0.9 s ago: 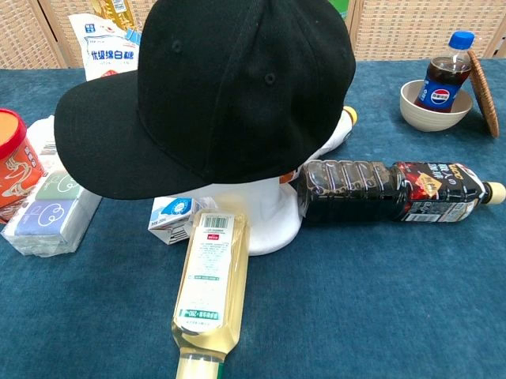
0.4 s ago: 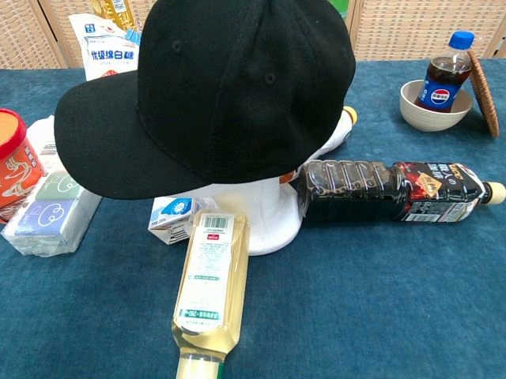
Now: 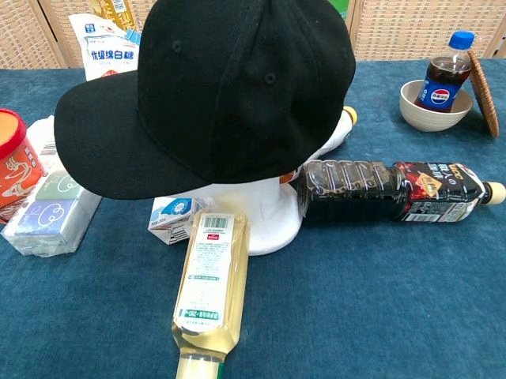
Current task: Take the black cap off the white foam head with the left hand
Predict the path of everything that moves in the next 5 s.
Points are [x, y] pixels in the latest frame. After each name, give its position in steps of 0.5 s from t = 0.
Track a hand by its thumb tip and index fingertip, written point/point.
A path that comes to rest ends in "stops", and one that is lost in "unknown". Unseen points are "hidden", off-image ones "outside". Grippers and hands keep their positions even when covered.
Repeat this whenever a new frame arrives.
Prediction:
black baseball cap: [215, 95] [215, 95] [215, 95] [215, 95] [209, 96] [195, 79] [197, 27] hidden hidden [83, 17] [119, 73]
white foam head: [232, 126] [232, 126] [232, 126] [232, 126] [234, 130] [230, 126] [223, 111] [228, 123] stops
left robot hand: outside outside [63, 121]/[41, 0] [83, 121]/[77, 28] [85, 105]/[105, 42] [70, 82]/[85, 49] outside outside outside outside [28, 77]/[12, 0]

